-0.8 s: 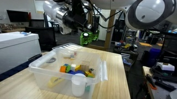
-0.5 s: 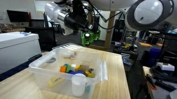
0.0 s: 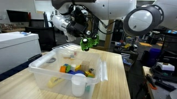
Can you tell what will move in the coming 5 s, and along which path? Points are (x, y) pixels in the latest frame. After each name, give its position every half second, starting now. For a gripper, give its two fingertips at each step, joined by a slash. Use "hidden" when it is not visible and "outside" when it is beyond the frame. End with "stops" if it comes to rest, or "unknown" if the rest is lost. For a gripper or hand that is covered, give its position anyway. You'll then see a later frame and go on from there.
green toy car: (90, 43) (93, 38) (94, 29) (99, 27) (108, 16) (115, 10) (107, 16) (95, 25) (84, 34) (78, 46) (74, 58)
gripper: (99, 43)/(95, 37) (102, 39)/(98, 33) (103, 30)/(99, 22) (108, 29)/(103, 22) (117, 16)/(114, 4) (124, 8)/outside (118, 16)/(116, 5) (109, 27)/(111, 23) (91, 34)/(92, 34) (71, 31)/(71, 32) (74, 39)/(76, 41)

